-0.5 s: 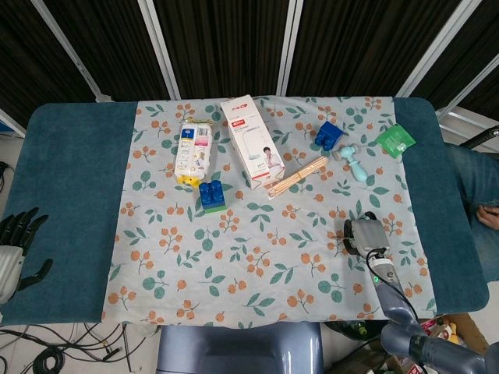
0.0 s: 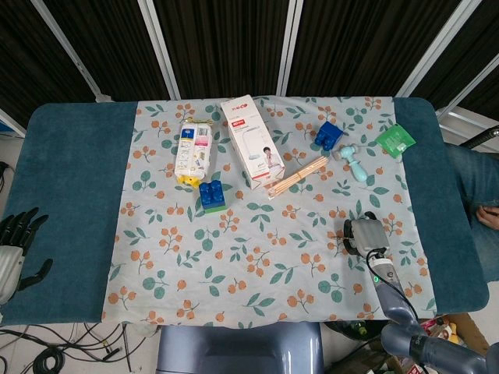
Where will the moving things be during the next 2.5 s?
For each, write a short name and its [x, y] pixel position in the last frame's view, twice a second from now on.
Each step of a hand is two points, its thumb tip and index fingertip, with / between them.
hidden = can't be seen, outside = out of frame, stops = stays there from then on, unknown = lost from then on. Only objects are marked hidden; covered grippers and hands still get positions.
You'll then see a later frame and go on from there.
small shiny metal rod: [343, 238] [342, 238] [341, 236] [338, 228] [334, 212] [330, 197]
right robot hand: [345, 240]/[347, 235] [345, 240]/[346, 235] [342, 239]/[344, 234] [339, 230]/[341, 225] [334, 215]/[336, 210] [328, 200]/[331, 195]

